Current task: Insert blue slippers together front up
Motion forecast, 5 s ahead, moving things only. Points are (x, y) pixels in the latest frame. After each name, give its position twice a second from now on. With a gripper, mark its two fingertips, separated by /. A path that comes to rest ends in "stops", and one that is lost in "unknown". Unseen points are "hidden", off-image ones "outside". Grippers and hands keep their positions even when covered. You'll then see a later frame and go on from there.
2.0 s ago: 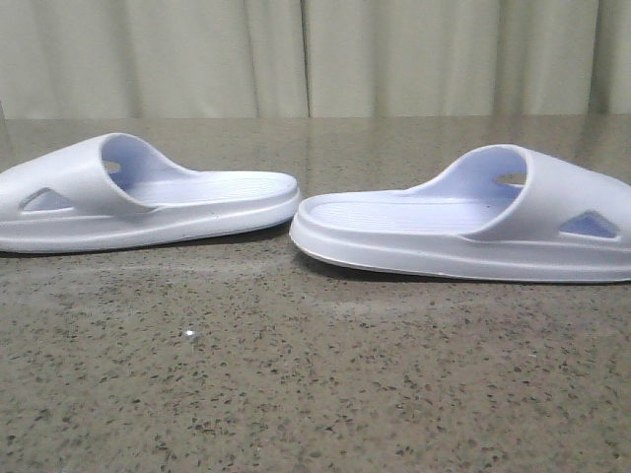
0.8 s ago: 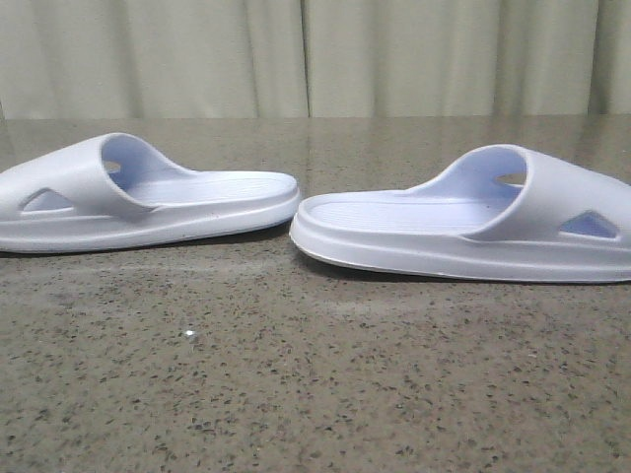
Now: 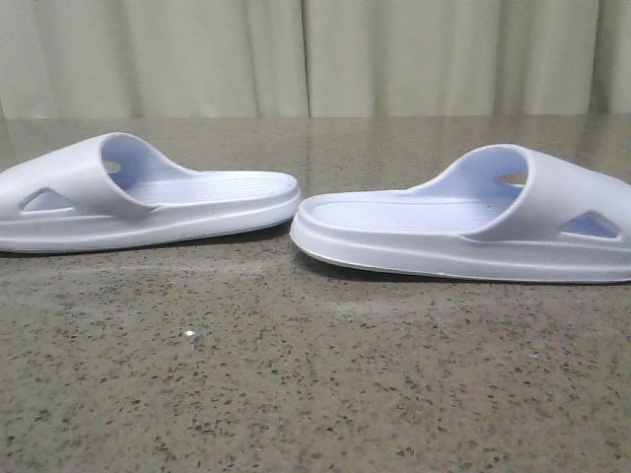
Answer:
pale blue slipper: (136, 202) (136, 202) (136, 202) (136, 202) (136, 202) (136, 202) (136, 202) (136, 202) (136, 202) (141, 200) (154, 194)
left gripper: outside outside outside outside outside outside outside outside outside (19, 143)/(3, 224) (15, 92)/(11, 204)

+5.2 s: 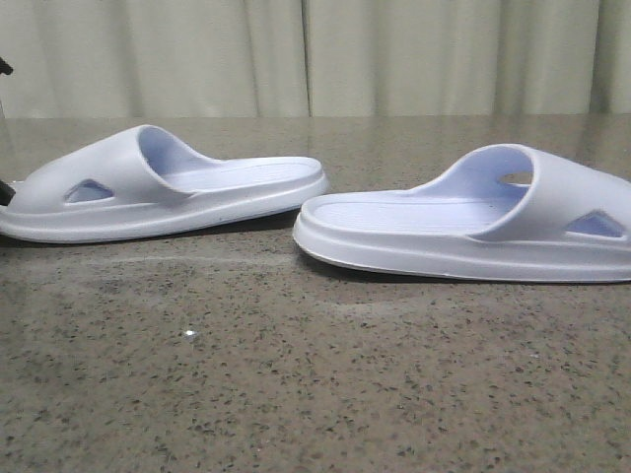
pale blue slipper: (160, 191) (146, 128) (150, 39) (158, 46) (159, 48) (160, 48) (162, 46) (166, 42) (170, 38) (182, 38) (205, 45)

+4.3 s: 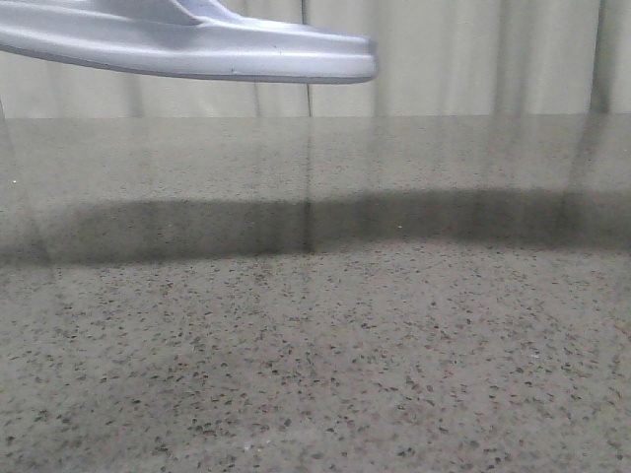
pale blue slipper: (173, 35) (195, 42) (218, 49) (242, 50) (271, 27) (300, 5) (280, 6) (248, 13) (272, 8) (311, 0) (275, 17)
pale blue slipper: hidden hidden hidden (385, 0) hidden hidden hidden (414, 0) hidden hidden hidden

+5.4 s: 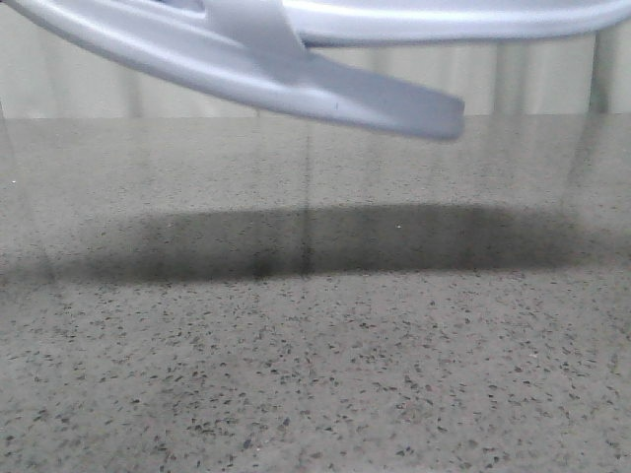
pale blue slipper: (232, 47) (235, 161) (242, 179) (240, 219) (240, 225) stops
pale blue slipper: (399, 0) (409, 140) (414, 144) (404, 167) (397, 167) stops
left gripper: outside (85, 68)/(59, 99) (97, 102)/(67, 130) (99, 83)/(39, 185) (53, 121)/(0, 222) outside outside outside outside outside outside

